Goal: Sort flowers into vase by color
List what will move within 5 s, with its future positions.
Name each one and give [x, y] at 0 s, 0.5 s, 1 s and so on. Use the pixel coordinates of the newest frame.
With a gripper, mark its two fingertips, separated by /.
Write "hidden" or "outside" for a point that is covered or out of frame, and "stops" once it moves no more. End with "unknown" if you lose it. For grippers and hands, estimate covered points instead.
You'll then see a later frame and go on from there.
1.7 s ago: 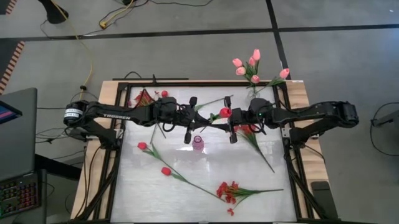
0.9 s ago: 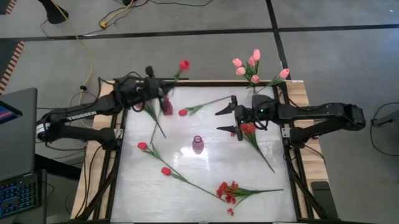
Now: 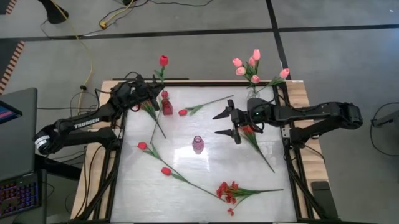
red tulip: [162, 76] [161, 82] [160, 84] [169, 85] [172, 84] stops
robot's left gripper: [165, 85]/[165, 85] [168, 91]/[168, 91] [164, 92]/[164, 92] [164, 94]/[167, 98] [160, 96]/[163, 102] [167, 118]/[167, 126] [173, 141]/[171, 150] [174, 155]/[170, 164] [176, 158]/[172, 166] stops
robot's right gripper: [215, 132]/[213, 119] [215, 134]/[213, 120] [215, 136]/[213, 122] [215, 135]/[213, 122] [216, 134]/[215, 121] [221, 148]/[219, 135] [223, 161]/[223, 148] [208, 186]/[209, 172] [200, 196]/[202, 183] [198, 198]/[201, 184] [197, 198]/[199, 185]

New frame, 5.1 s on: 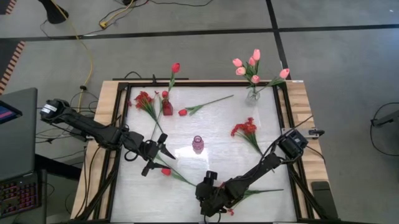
red tulip: [189, 183] [189, 183] [189, 183] [184, 185] [167, 189] [160, 191] [167, 181] [185, 162] [195, 140] [190, 123] [188, 119]
robot's left gripper: [175, 160]/[171, 168] [175, 160]/[171, 169] [174, 162]/[170, 170] [174, 162]/[170, 170] [163, 155]/[158, 165] [161, 138]/[158, 148] [169, 114]/[170, 122] [174, 107]/[175, 115] [180, 116]/[179, 125] [193, 122]/[191, 131] [205, 124]/[202, 133]
robot's right gripper: [197, 198]/[199, 185] [200, 197]/[202, 185] [203, 197]/[205, 188] [200, 195]/[200, 195] [186, 198]/[186, 198] [181, 200]/[181, 199] [188, 186]/[188, 186] [213, 162]/[213, 162] [210, 151]/[210, 150] [205, 134]/[205, 134] [203, 132]/[203, 132]

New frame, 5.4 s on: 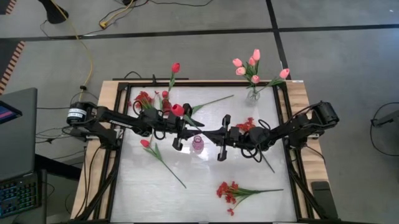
red tulip: [188, 119] [189, 117] [192, 116] [178, 105] [159, 91] [156, 85] [160, 85] [165, 86] [169, 85] [172, 84] [173, 84]
robot's left gripper: [204, 126]/[203, 131] [204, 129]/[203, 129] [203, 126]/[203, 126] [186, 111]/[186, 111] [165, 94]/[165, 94] [161, 90]/[161, 90] [163, 90]/[163, 91] [167, 93]/[168, 93] [167, 92]/[169, 94] [161, 93]/[165, 97] [157, 107]/[161, 110]
robot's right gripper: [203, 132]/[203, 132] [203, 133]/[204, 131] [202, 138]/[203, 129] [204, 141]/[206, 128] [204, 143]/[206, 130] [204, 142]/[206, 129] [203, 140]/[206, 128] [204, 141]/[206, 129] [205, 142]/[207, 130] stops

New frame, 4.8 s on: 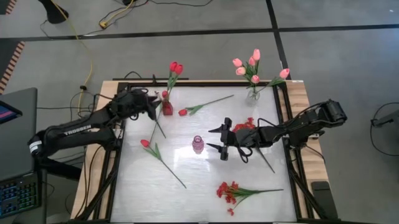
red tulip: [161, 162] [161, 162] [161, 162] [161, 162] [161, 162] [161, 162] [160, 157] [159, 152] [149, 147] [146, 139] [151, 131]
robot's left gripper: [158, 97]/[162, 100] [159, 115]/[163, 118] [162, 139]/[165, 143] [165, 155]/[164, 161] [161, 158]/[158, 164] [163, 156]/[160, 161] [156, 154]/[156, 154] [155, 148]/[155, 148] [145, 145]/[145, 145] [143, 138]/[143, 138] [153, 128]/[153, 128]

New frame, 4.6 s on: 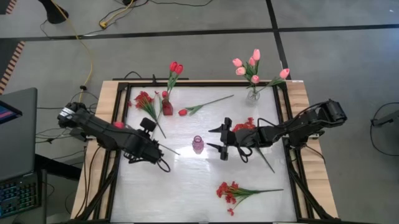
red tulip: [145, 137] [152, 129] [154, 117] [146, 96] [139, 82] [136, 82] [135, 81] [137, 83] stops
robot's left gripper: [144, 136]/[144, 136] [154, 126]/[154, 126] [152, 116]/[152, 116] [146, 93]/[146, 93] [138, 79]/[138, 79] [133, 80]/[133, 80] [135, 82]/[135, 82] [138, 83]/[138, 83] stops

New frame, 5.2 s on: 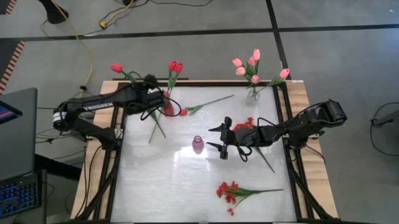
red tulip: [140, 84] [145, 84] [152, 88] [156, 92] stops
robot's left gripper: [138, 83]/[138, 83] [142, 82]/[142, 82] [151, 86]/[151, 86] [158, 94]/[157, 95] [163, 94]/[156, 97] [166, 103]/[158, 108] [165, 116]/[157, 122] [165, 133]/[160, 141] [166, 142]/[161, 149] [174, 152]/[172, 161] [171, 135]/[172, 144]

